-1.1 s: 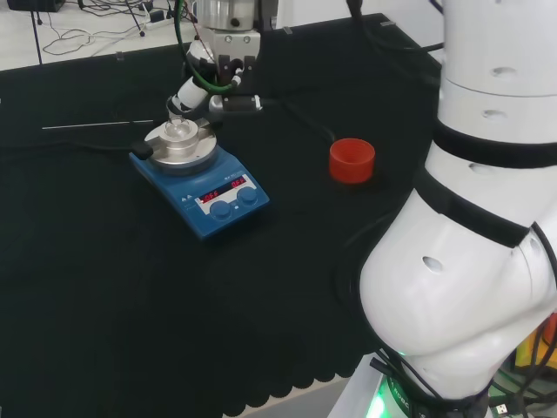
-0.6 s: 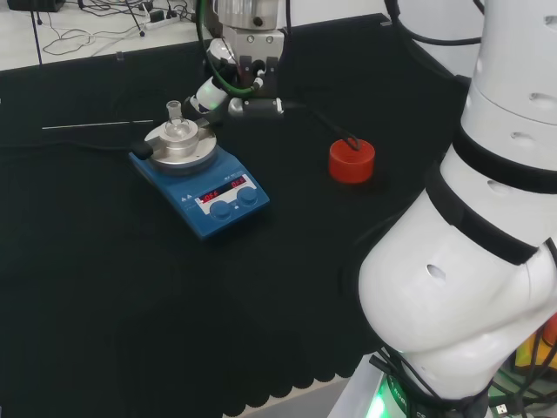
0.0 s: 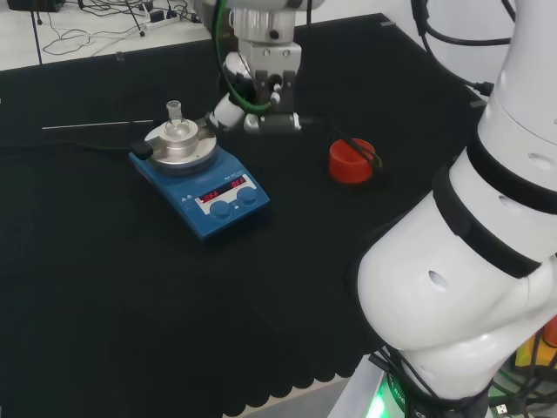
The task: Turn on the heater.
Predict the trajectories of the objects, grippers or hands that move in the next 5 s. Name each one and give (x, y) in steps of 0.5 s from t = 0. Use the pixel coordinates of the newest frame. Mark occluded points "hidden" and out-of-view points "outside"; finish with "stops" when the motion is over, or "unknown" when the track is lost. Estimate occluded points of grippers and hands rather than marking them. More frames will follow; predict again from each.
robot's hand: (217, 106) (250, 161) (261, 179) (256, 184) (247, 200) (240, 208) (244, 212) (244, 212) stops

